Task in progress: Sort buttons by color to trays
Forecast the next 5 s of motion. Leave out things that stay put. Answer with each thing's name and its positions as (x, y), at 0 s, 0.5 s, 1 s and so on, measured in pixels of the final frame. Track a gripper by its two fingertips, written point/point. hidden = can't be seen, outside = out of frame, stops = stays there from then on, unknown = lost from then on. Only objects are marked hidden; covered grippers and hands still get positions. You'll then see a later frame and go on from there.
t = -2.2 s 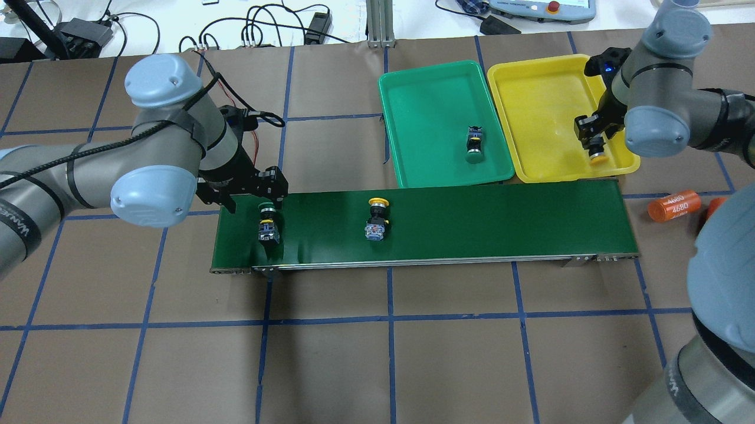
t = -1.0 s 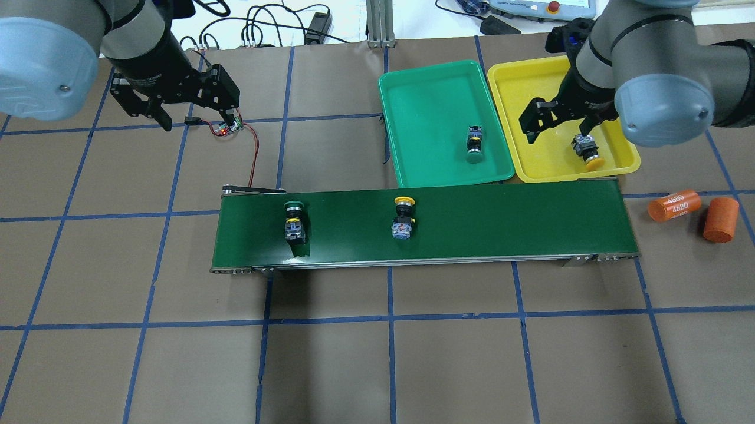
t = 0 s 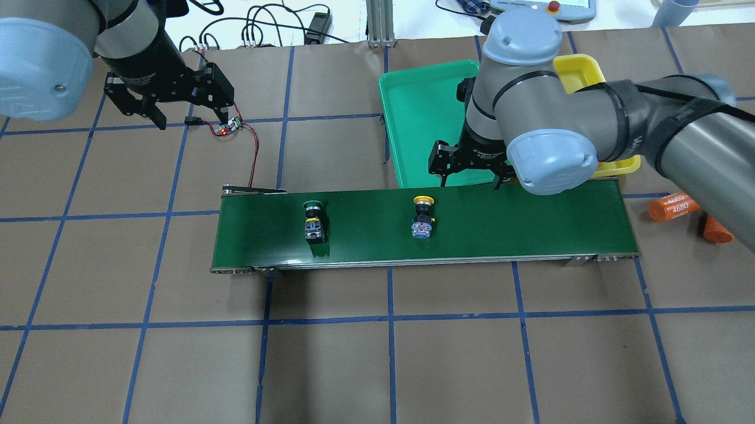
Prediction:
yellow-capped push button: (422, 218) (433, 218) (442, 216) (457, 200) (489, 154) (536, 134) (555, 134) (551, 144) (550, 144) hidden hidden
green-capped push button: (314, 221) (324, 221) (334, 221) (344, 220) (353, 220) (364, 219) (373, 219) (382, 219) (396, 219) (406, 219) (417, 218)
robot's right gripper: (445, 182)/(494, 185) (420, 203)/(466, 208) (430, 221)/(462, 224) (442, 211)/(462, 212) (489, 150)/(511, 151) (535, 130)/(555, 129) (551, 132)/(578, 130) (550, 128)/(598, 125) (495, 153)/(547, 151) (467, 188)/(520, 187) (441, 210)/(492, 212)

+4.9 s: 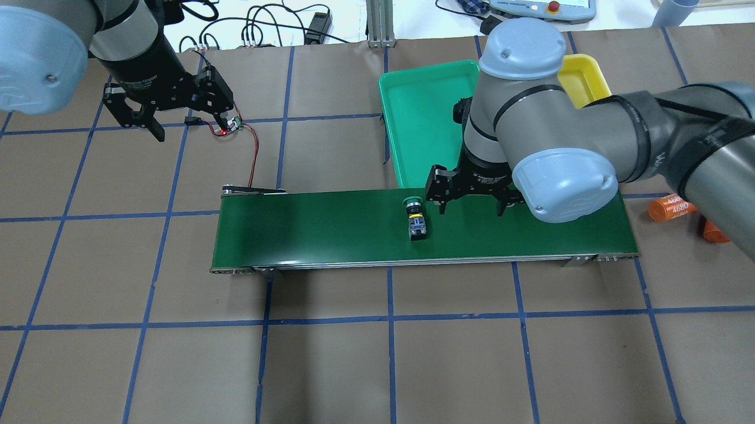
green-capped push button: (415, 218) (426, 218) (437, 218) (450, 213) (456, 181) (444, 137) (434, 125) stops
robot's right gripper: (446, 209)/(498, 211) (419, 221)/(469, 223) (418, 228)/(465, 230) (443, 229)/(464, 230) (452, 198)/(469, 199) (441, 144)/(457, 144) (433, 129)/(448, 129) (431, 129)/(473, 128) (464, 142)/(521, 140) (512, 192)/(583, 194) (519, 202)/(586, 206)

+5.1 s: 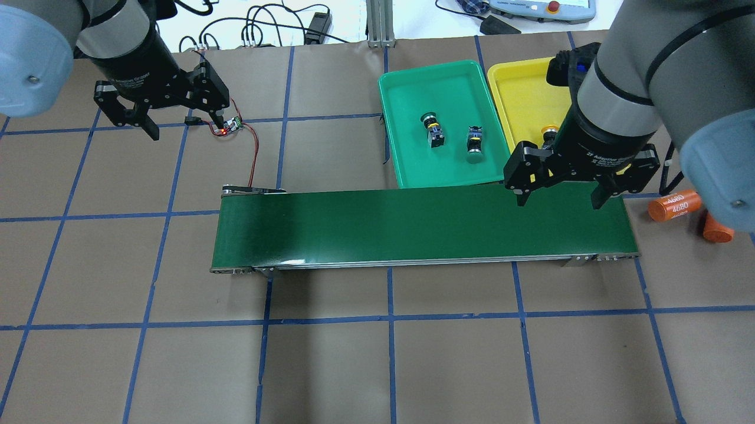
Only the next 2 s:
robot's right gripper: (518, 202)/(584, 207) (521, 202)/(586, 206) (528, 202)/(593, 207) (534, 203)/(601, 208) (534, 203)/(600, 208)

